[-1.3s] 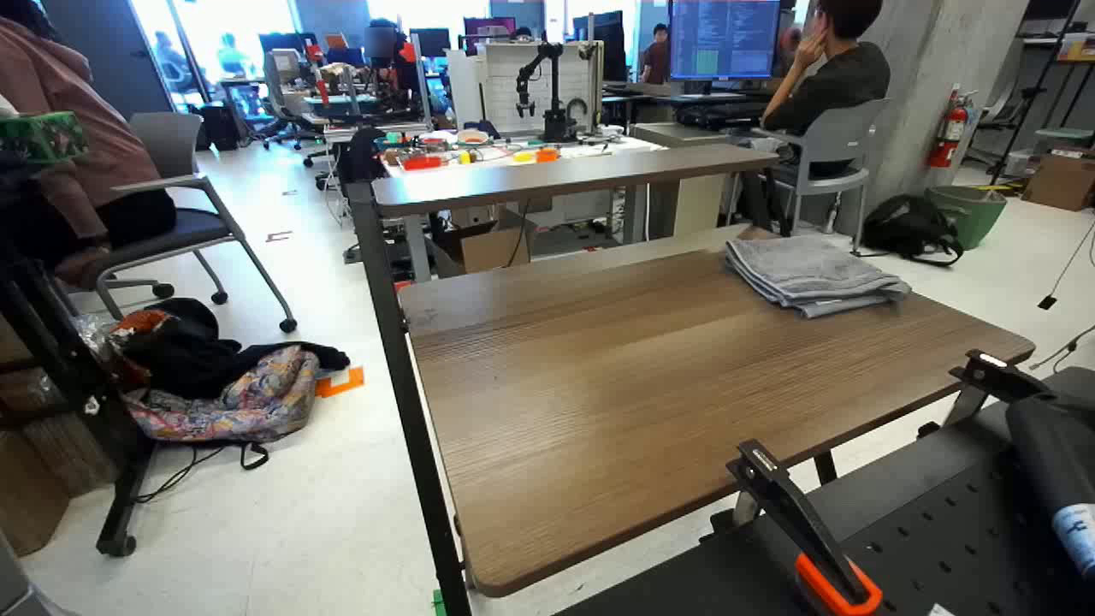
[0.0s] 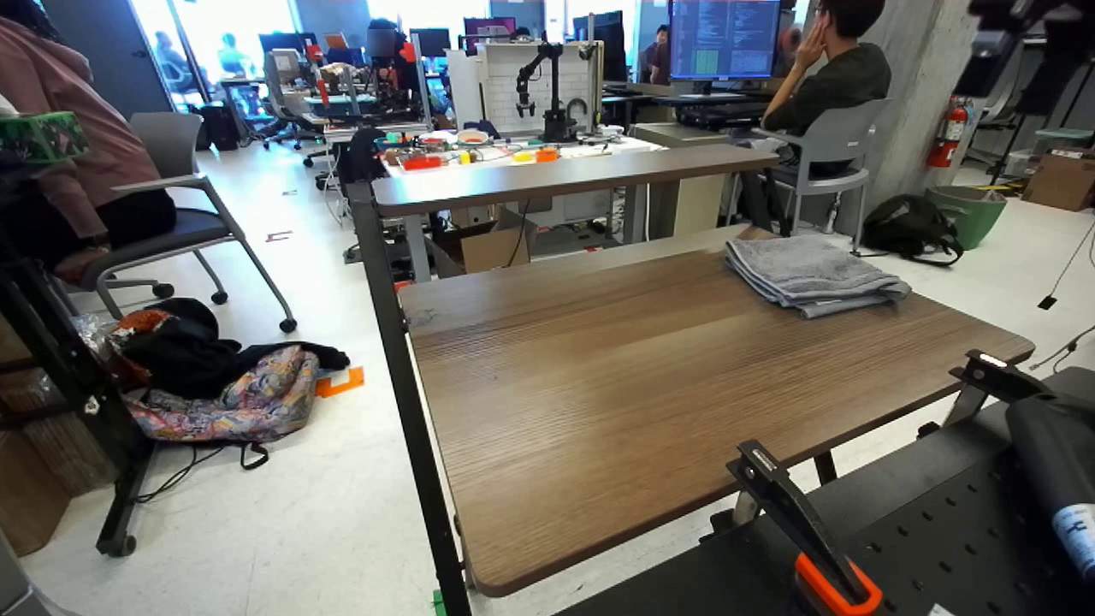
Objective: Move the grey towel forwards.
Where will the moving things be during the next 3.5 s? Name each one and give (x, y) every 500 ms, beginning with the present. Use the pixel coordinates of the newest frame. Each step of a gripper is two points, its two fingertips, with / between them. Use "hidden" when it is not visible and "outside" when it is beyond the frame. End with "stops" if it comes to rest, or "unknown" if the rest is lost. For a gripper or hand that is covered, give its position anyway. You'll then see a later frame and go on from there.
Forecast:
folded grey towel: (813, 274) (813, 274) (813, 274) (812, 275) (807, 290) (802, 306) (803, 334) (811, 378)
gripper: (1030, 114)/(975, 99) (906, 167)/(839, 164) (870, 210)/(805, 208) (847, 252)/(785, 250) (837, 276)/(775, 275) (823, 308)/(760, 312) (827, 350)/(761, 363) (836, 381)/(768, 401)

